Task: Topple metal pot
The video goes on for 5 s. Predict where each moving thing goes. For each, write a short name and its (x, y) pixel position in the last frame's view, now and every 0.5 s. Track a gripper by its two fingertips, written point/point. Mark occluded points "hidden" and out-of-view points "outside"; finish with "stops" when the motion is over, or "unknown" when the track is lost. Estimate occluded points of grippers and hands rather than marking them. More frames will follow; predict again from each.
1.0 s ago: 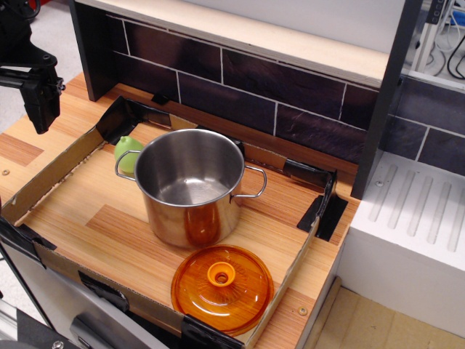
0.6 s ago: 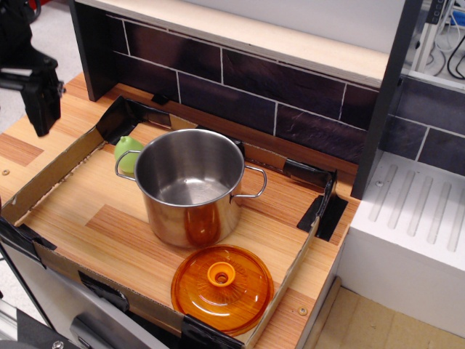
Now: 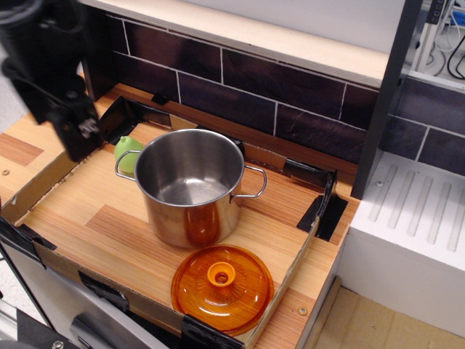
stainless steel pot: (190, 187) (190, 187) (190, 187) (188, 187) (177, 190) (188, 165) (224, 169) (219, 164) (205, 159) (189, 162) (180, 164)
black robot gripper: (82, 157)/(42, 121) (131, 195)/(125, 150) (164, 230)/(177, 183) (167, 234)/(178, 196) (173, 225)/(177, 207) (189, 154)/(189, 146) (231, 144)/(230, 137) (225, 140)/(224, 133) (200, 126)/(198, 120) (188, 114)/(183, 108) (187, 98)/(176, 97)

